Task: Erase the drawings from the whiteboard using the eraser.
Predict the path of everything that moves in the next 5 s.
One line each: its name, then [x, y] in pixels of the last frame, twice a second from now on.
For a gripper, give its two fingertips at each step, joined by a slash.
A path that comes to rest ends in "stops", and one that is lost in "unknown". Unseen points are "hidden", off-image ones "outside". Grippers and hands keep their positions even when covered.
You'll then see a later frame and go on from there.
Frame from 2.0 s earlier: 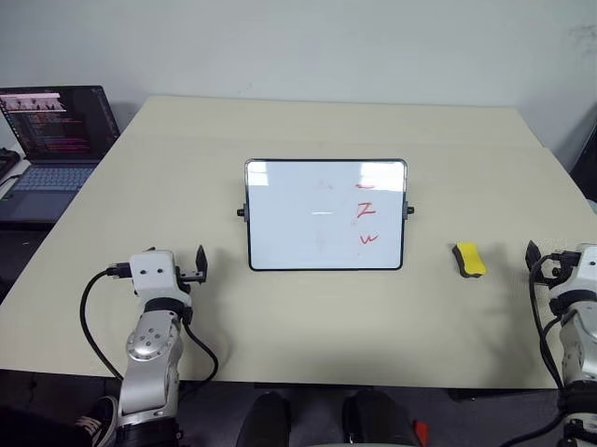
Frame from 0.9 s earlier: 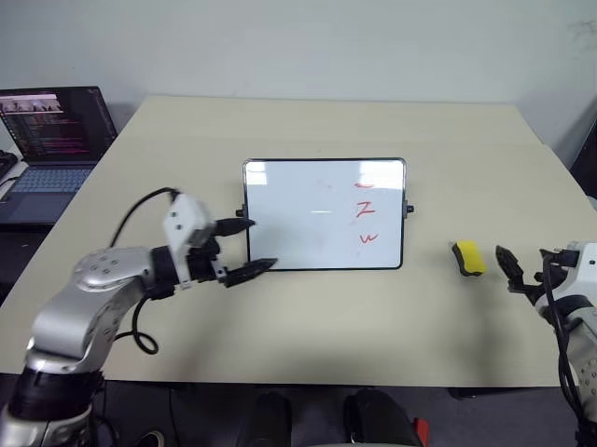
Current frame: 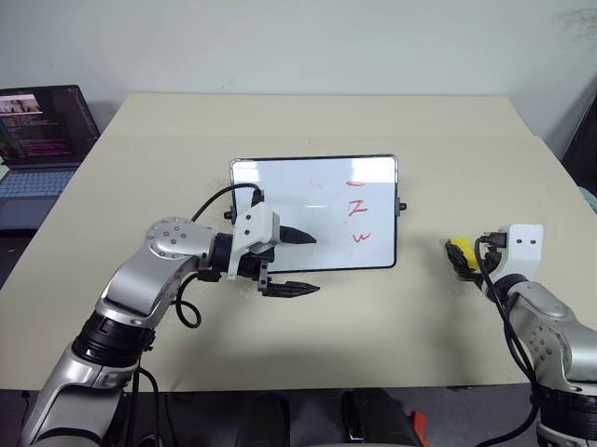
yellow and black eraser: [463, 255] [463, 255] [463, 255] [464, 253] [458, 231] [365, 169] [365, 183] [375, 189] [367, 186] [360, 183] [373, 185]
left gripper: [317, 241]/[321, 288] [320, 244]/[323, 292] [322, 242]/[326, 290] [320, 242]/[324, 290] [301, 217]/[321, 253] [298, 205]/[320, 239] [304, 212]/[324, 248] [306, 212]/[325, 248] [307, 214]/[325, 251] [310, 216]/[328, 253] [311, 218]/[330, 255]
right gripper: [445, 243]/[488, 239] [443, 246]/[485, 239] [441, 245]/[484, 238] [449, 241]/[471, 239] [437, 220]/[463, 218] [344, 165]/[368, 155] [348, 181]/[368, 169] [358, 188]/[378, 175] [350, 185]/[369, 172] [343, 183]/[362, 170] [356, 184]/[375, 171]

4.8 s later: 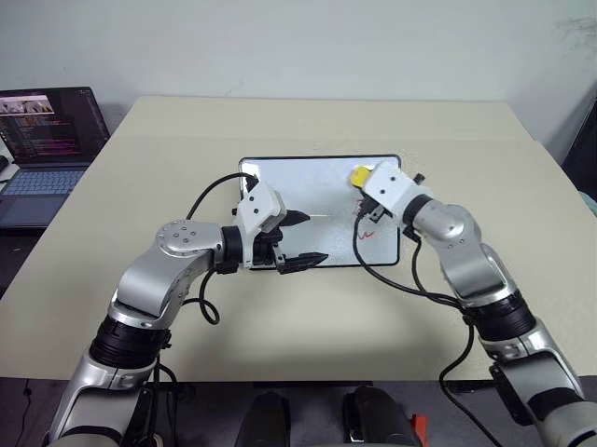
yellow and black eraser: [368, 183] [379, 187] [364, 184] [365, 198] [364, 203] [365, 214] [380, 206] [406, 239] [412, 254] [389, 223] [375, 210]
left gripper: [311, 218]/[329, 255] [312, 219]/[331, 256] [312, 222]/[330, 259] [303, 226]/[320, 263] [299, 231]/[316, 267] [299, 233]/[316, 269] [302, 233]/[318, 268] [293, 229]/[315, 259] [286, 226]/[312, 253] [294, 226]/[319, 255] [302, 227]/[326, 258]
right gripper: [352, 183]/[370, 170] [363, 186]/[382, 173] [348, 183]/[366, 171] [348, 200]/[365, 185] [348, 205]/[363, 190] [349, 218]/[361, 201] [361, 209]/[381, 194] [385, 239]/[407, 227] [389, 253]/[411, 241] [368, 222]/[388, 209] [358, 211]/[375, 196]

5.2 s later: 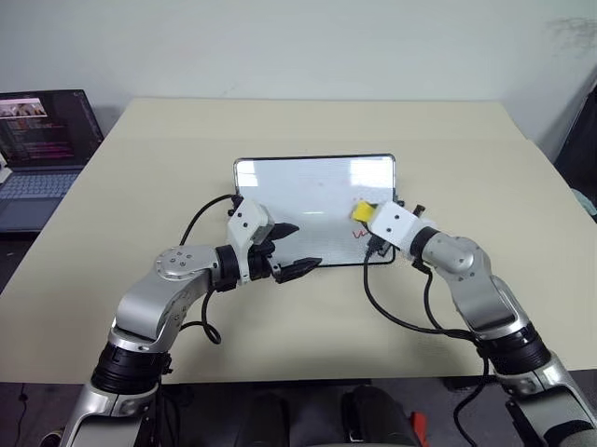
yellow and black eraser: [372, 217] [365, 211] [380, 190] [368, 215] [373, 216] [374, 219] [364, 226] [361, 219] [367, 213] [382, 222] [415, 265]
left gripper: [299, 228]/[323, 260] [301, 233]/[324, 264] [303, 233]/[326, 264] [305, 235]/[327, 266] [306, 235]/[329, 267] [307, 236]/[330, 268] [308, 238]/[331, 270] [309, 240]/[331, 272] [308, 242]/[331, 274] [305, 246]/[326, 280] [299, 260]/[317, 297]
right gripper: [354, 219]/[371, 204] [348, 212]/[365, 197] [363, 189]/[382, 176] [353, 218]/[368, 202] [357, 218]/[372, 203] [358, 221]/[373, 205] [348, 230]/[362, 213] [345, 222]/[360, 206] [351, 215]/[368, 200] [362, 221]/[384, 209] [391, 264]/[414, 253]

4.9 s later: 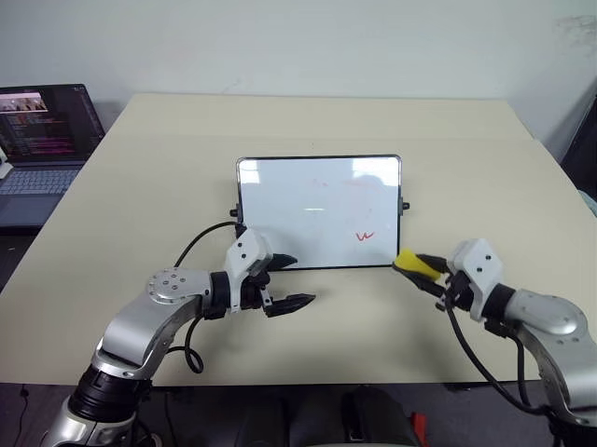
yellow and black eraser: [417, 266] [408, 261] [386, 251] [380, 236] [377, 234] [368, 243] [365, 244] [368, 247] [370, 251] [375, 232] [376, 219]
left gripper: [298, 260]/[316, 296] [304, 261]/[320, 298] [309, 257]/[325, 295] [312, 255]/[326, 293] [311, 257]/[326, 295] [311, 259]/[326, 296] stops
right gripper: [392, 265]/[415, 254] [387, 260]/[408, 248] [367, 250]/[386, 237] [363, 234]/[382, 222] [361, 232]/[379, 220] [352, 243]/[369, 229] [349, 244]/[366, 230] [352, 248]/[368, 233] [354, 252]/[370, 237] [359, 231]/[376, 218] [360, 217]/[379, 205]

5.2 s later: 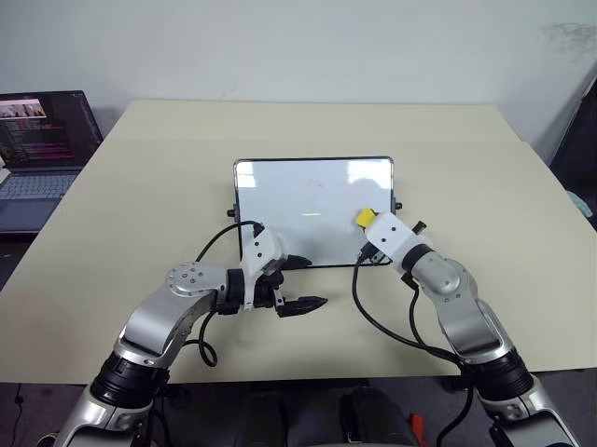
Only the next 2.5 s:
yellow and black eraser: [374, 226] [377, 239] [447, 238] [462, 259] [456, 262] [460, 264]
left gripper: [312, 263]/[328, 300] [321, 249]/[338, 285] [351, 234]/[364, 275] [389, 237]/[396, 283] [363, 230]/[376, 269] [278, 215]/[312, 234]
right gripper: [357, 224]/[376, 212] [359, 238]/[378, 225] [427, 234]/[453, 227] [443, 252]/[468, 248] [434, 253]/[463, 247] [431, 252]/[470, 242]

